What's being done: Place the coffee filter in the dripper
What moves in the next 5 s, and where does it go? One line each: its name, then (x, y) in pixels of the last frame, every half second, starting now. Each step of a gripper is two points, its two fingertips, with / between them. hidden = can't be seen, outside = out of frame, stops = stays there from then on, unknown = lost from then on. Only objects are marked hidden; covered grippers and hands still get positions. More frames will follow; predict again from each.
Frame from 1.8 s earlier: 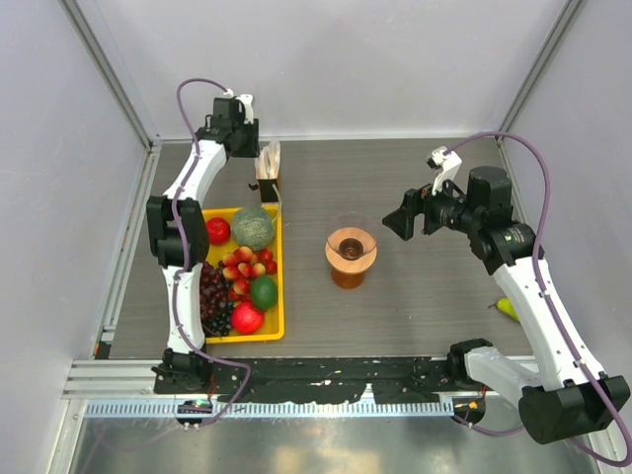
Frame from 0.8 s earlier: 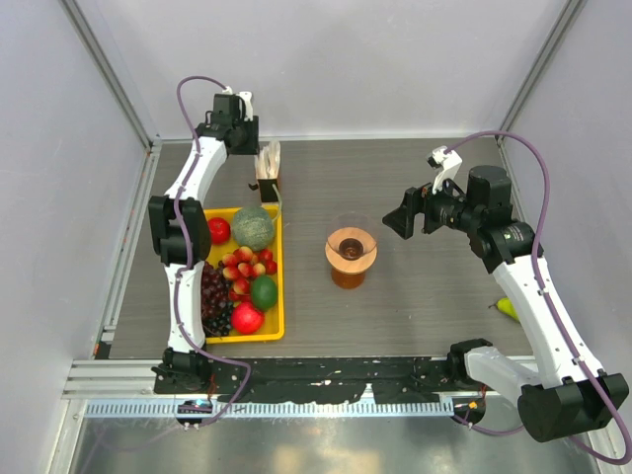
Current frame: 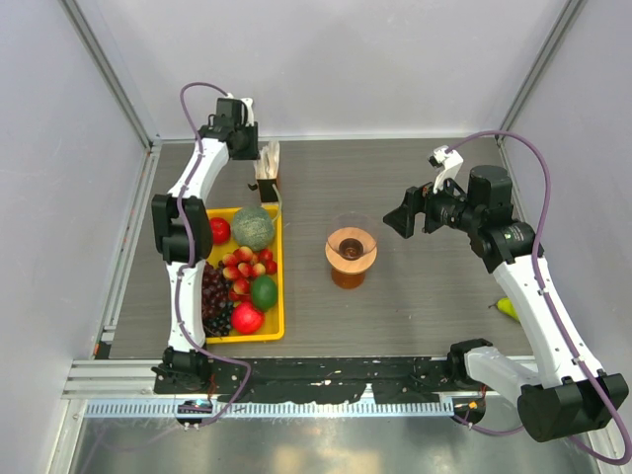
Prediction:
white paper coffee filter: (259, 171) (259, 171) (259, 171) (259, 171) (259, 171) (259, 171) (258, 170) (258, 170) (257, 167) (256, 163) (255, 157)
robot's left gripper: (251, 157)/(258, 157) (252, 156)/(257, 156) (251, 156)/(258, 156) (251, 155)/(258, 155) (250, 151)/(256, 150) (249, 152)/(257, 151) (250, 152)/(256, 152) (253, 152)/(253, 152) (253, 148)/(253, 148) (252, 144)/(252, 144) (247, 122)/(248, 122)

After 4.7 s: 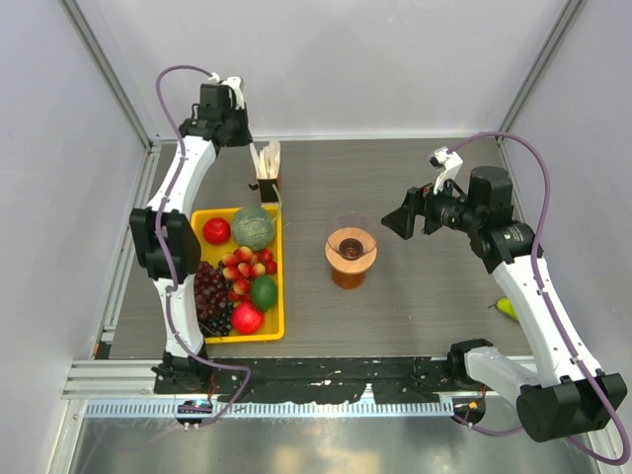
white paper coffee filter: (256, 162) (255, 155) (263, 163) (288, 199) (310, 232) (319, 244) (331, 224) (330, 245) (329, 256) (330, 252) (327, 233)
robot's left gripper: (250, 138)/(250, 138) (248, 123)/(248, 123) (254, 138)/(254, 138) (284, 181)/(284, 181) (305, 213)/(305, 213) (315, 222)/(315, 222) (276, 188)/(297, 231) (265, 241)/(267, 278) (326, 278)/(321, 285) (320, 267)/(320, 267) (303, 225)/(303, 225)
robot's right gripper: (384, 220)/(408, 207) (383, 221)/(406, 204) (385, 212)/(405, 184) (371, 220)/(384, 181) (348, 243)/(353, 200) (328, 250)/(328, 226) (340, 229)/(340, 229) (342, 247)/(342, 247) (339, 264)/(339, 263) (344, 267)/(337, 261) (383, 210)/(394, 178)

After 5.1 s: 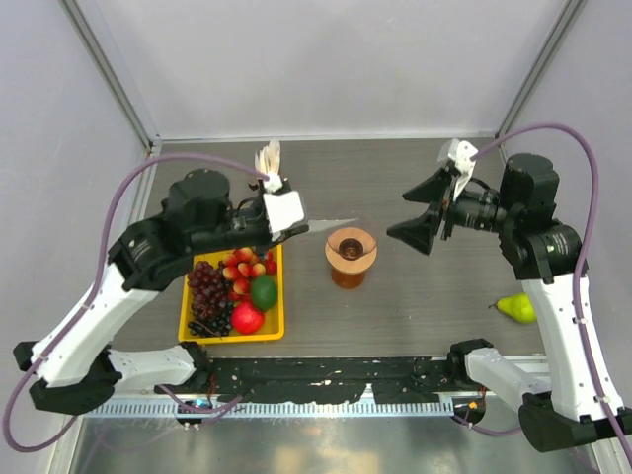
white paper coffee filter: (326, 225) (327, 257) (332, 260) (342, 256) (344, 250) (341, 242) (344, 239) (346, 246) (343, 257) stops
robot's left gripper: (308, 226)/(308, 226) (313, 255)/(313, 256) (320, 257)/(320, 257) (336, 250)/(336, 251) (339, 243)/(339, 248) (315, 227)/(318, 260) (327, 234)/(327, 234) (324, 240)/(326, 259) (321, 244)/(320, 258) (326, 245)/(326, 253) (329, 246)/(329, 254)
robot's right gripper: (388, 230)/(403, 196) (385, 278)/(391, 236) (377, 273)/(379, 225) (354, 252)/(355, 220) (345, 244)/(345, 244) (344, 237)/(344, 236) (345, 242)/(346, 228) (352, 239)/(352, 238) (350, 251)/(350, 251) stops

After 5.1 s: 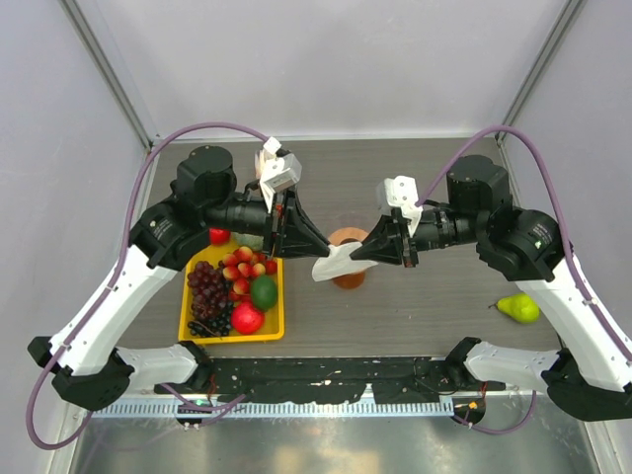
robot's left gripper: (330, 248)/(330, 251) (331, 253)/(331, 254) (330, 248)/(329, 251) (331, 249)/(330, 255) (331, 250)/(331, 250) (335, 247)/(335, 247) (336, 247)/(336, 247) (316, 227)/(317, 243) (320, 236)/(320, 259) (326, 244)/(326, 262) (323, 245)/(325, 267)
robot's right gripper: (351, 255)/(351, 254) (351, 255)/(351, 255) (352, 257)/(352, 257) (352, 257)/(352, 256) (350, 257)/(350, 256) (345, 255)/(345, 255) (339, 247)/(339, 247) (346, 254)/(346, 253) stops

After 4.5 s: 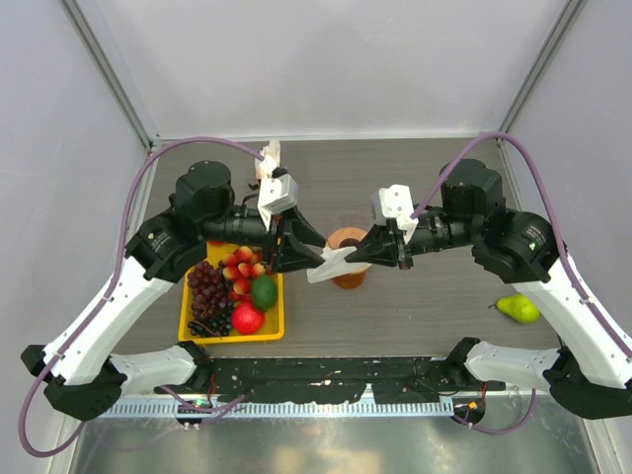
white paper coffee filter: (335, 264) (333, 261) (331, 252) (331, 240) (332, 227) (330, 218) (327, 215) (325, 218) (321, 219) (316, 219) (312, 189)
robot's left gripper: (325, 243)/(326, 262) (323, 246)/(325, 267) (327, 256)/(327, 260) (324, 238)/(329, 255) (328, 227)/(333, 231) (324, 223)/(329, 220) (325, 223)/(328, 218) (326, 222)/(327, 219) (328, 224)/(328, 224) (320, 226)/(320, 226) (298, 180)/(298, 180)
robot's right gripper: (346, 257)/(345, 257) (342, 255)/(342, 254) (341, 249)/(341, 248) (349, 242)/(349, 242) (346, 223)/(346, 222) (344, 211)/(344, 211) (342, 212)/(342, 211) (341, 213)/(341, 212) (332, 215)/(332, 215) (334, 232)/(344, 196) (356, 194)/(387, 154)

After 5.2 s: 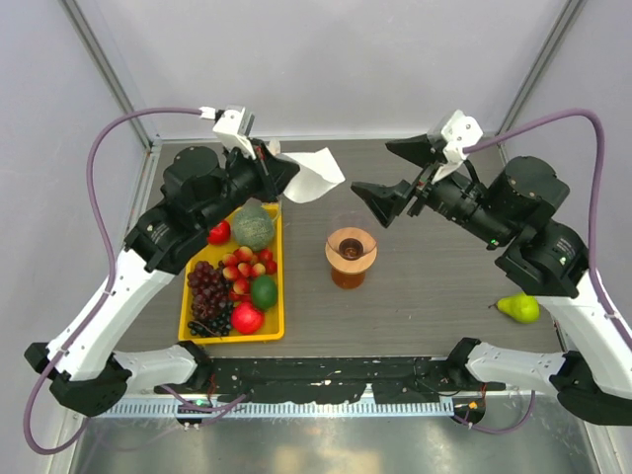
white paper coffee filter: (311, 175) (323, 171) (327, 174) (335, 174) (335, 172) (339, 174) (357, 200) (357, 260) (354, 276) stops
robot's left gripper: (297, 164)/(297, 164) (307, 160)/(307, 160) (312, 169)/(312, 169) (321, 169)/(321, 169) (320, 166)/(323, 168) (320, 169)/(326, 171) (274, 176)/(299, 212) (307, 221)/(307, 246) (326, 241)/(325, 262) (332, 251)/(332, 256) (330, 256)/(330, 256)
robot's right gripper: (350, 183)/(382, 144) (337, 173)/(373, 139) (337, 170)/(363, 144) (343, 163)/(355, 152) (344, 162)/(349, 156) (347, 159)/(353, 154) (360, 180)/(360, 180) (355, 241)/(355, 240) (350, 258)/(350, 257) (350, 259)/(349, 257) (363, 268)/(362, 240)

